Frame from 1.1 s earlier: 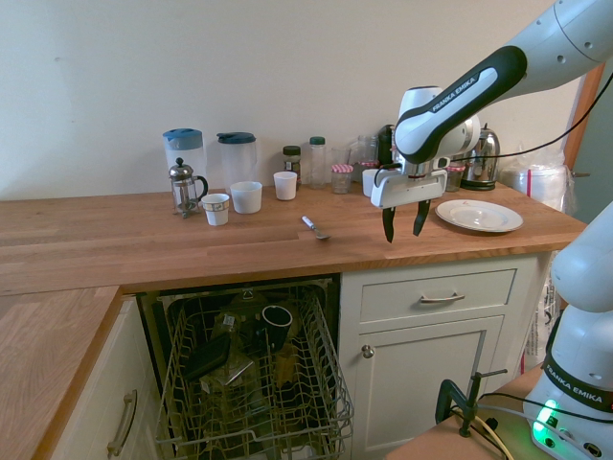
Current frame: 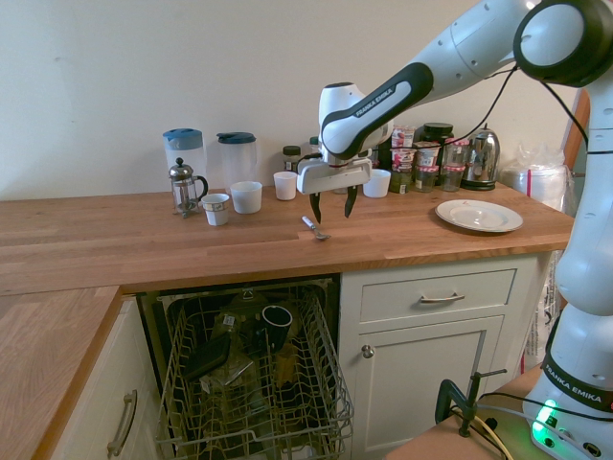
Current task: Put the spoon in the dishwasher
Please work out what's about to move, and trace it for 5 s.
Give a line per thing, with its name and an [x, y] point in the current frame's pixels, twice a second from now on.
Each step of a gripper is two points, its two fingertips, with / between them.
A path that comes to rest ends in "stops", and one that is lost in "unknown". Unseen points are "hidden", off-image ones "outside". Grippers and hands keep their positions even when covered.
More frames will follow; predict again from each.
metal spoon with white handle: [315, 228] [315, 228] [315, 228] [315, 228] [316, 228] [316, 229] [314, 233] [311, 240] [303, 283] [295, 350] [290, 393]
white gripper with black fingers: [319, 223]/[347, 218] [308, 230]/[335, 224] [304, 235]/[330, 230] [305, 235]/[326, 232] [312, 234]/[323, 233] [316, 235]/[320, 234] [314, 239]/[319, 238] [311, 246]/[316, 246] [303, 289]/[307, 288] [294, 355]/[299, 354] [290, 397]/[294, 396]

